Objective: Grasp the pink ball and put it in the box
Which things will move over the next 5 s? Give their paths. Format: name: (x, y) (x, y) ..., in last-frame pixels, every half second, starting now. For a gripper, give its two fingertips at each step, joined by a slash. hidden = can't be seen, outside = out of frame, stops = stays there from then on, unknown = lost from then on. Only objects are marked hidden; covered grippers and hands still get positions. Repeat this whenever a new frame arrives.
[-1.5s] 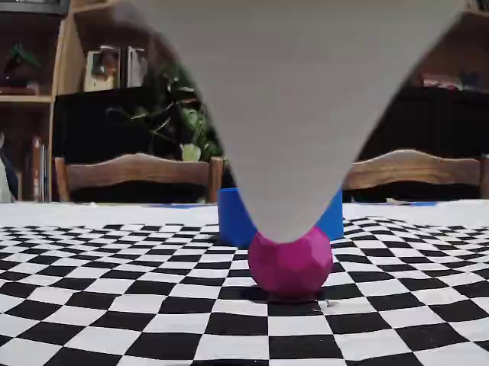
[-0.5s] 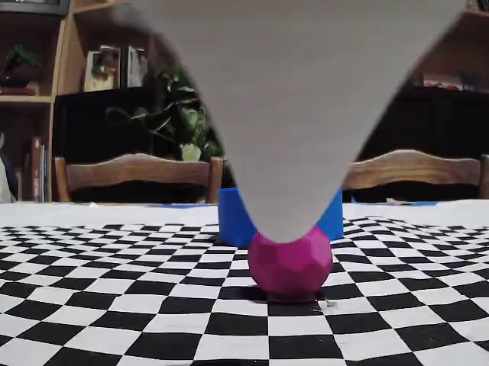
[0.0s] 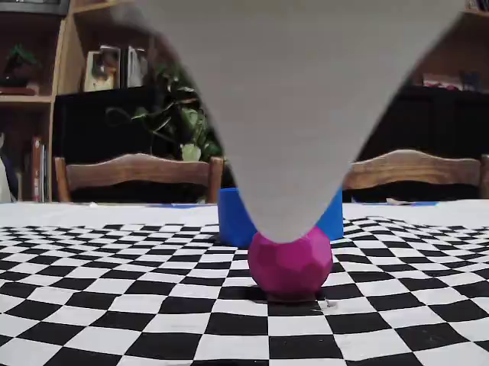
pink faceted ball: (290, 259) (290, 259) (290, 259) (290, 259) (290, 259) (290, 259) (285, 259) (271, 259) (257, 259) (247, 259) (241, 259)
white robot gripper: (284, 239)/(275, 225) (284, 239)/(275, 225) (284, 239)/(275, 225) (284, 239)/(275, 225) (284, 239)/(275, 225) (282, 212)/(272, 200) (284, 168)/(252, 158) (291, 109)/(207, 100) (299, 50)/(161, 42) (304, 10)/(134, 5) (303, 4)/(136, 2)

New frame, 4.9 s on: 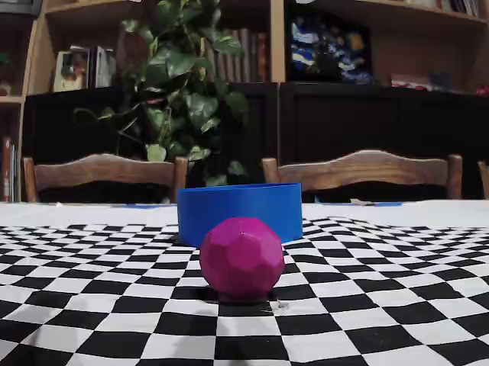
white robot gripper: (303, 2)/(136, 0) (303, 13)/(135, 12) (303, 24)/(135, 24) (304, 48)/(133, 48) (306, 80)/(131, 79) (307, 115)/(129, 113) (308, 151)/(129, 148) (308, 182)/(130, 179) (307, 195)/(136, 191) (305, 207)/(142, 202) (304, 216)/(146, 212)

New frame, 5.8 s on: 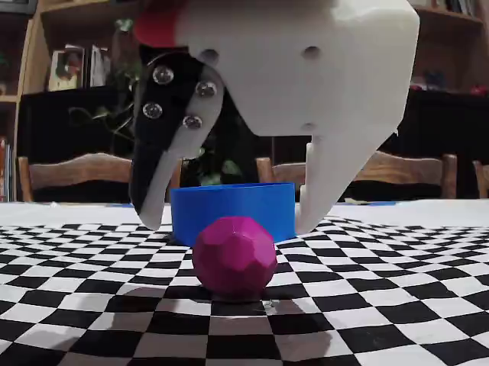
pink faceted ball: (235, 258) (235, 258) (234, 258) (228, 257) (228, 257) (230, 257) (235, 257) (241, 256) (254, 256) (256, 229) (256, 195)
white robot gripper: (301, 231)/(154, 227) (300, 239)/(159, 235) (298, 247)/(162, 243) (297, 252)/(164, 249) (297, 261)/(167, 257) (297, 269)/(169, 265) (297, 271)/(169, 266) (297, 272)/(170, 268) (300, 272)/(205, 271) (300, 246)/(212, 246) (299, 213)/(212, 214)

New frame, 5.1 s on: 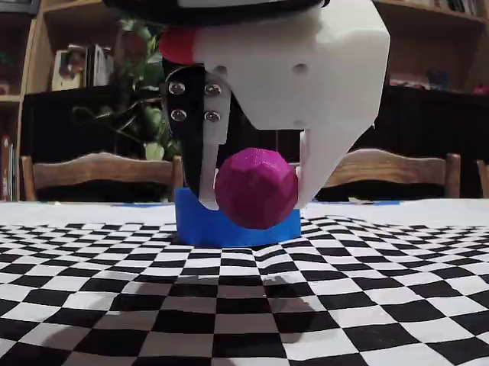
pink faceted ball: (256, 188) (256, 168) (255, 147) (255, 127) (255, 126) (256, 126) (256, 125) (256, 131) (256, 136) (256, 155) (256, 177)
white robot gripper: (299, 207)/(212, 207) (295, 185)/(215, 186) (292, 163)/(218, 164) (289, 141)/(220, 143) (287, 139)/(223, 140) (285, 137)/(225, 138) (283, 135)/(228, 136) (281, 138)/(229, 139) (280, 142)/(230, 143) (279, 144)/(223, 144) (278, 145)/(213, 145)

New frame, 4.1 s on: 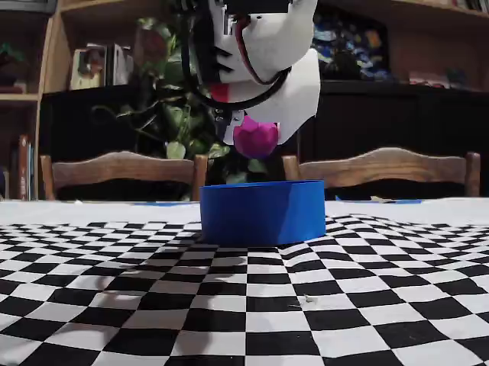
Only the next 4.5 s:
pink faceted ball: (256, 137) (256, 159) (255, 181) (255, 203) hidden hidden hidden hidden hidden hidden
white robot gripper: (280, 143)/(230, 143) (279, 144)/(221, 144) (278, 146)/(212, 145) (277, 147)/(202, 146) (276, 143)/(195, 124) (274, 102)/(221, 71) (271, 52)/(246, 23) (270, 40)/(256, 26) (280, 172)/(269, 157) (287, 251)/(277, 235)

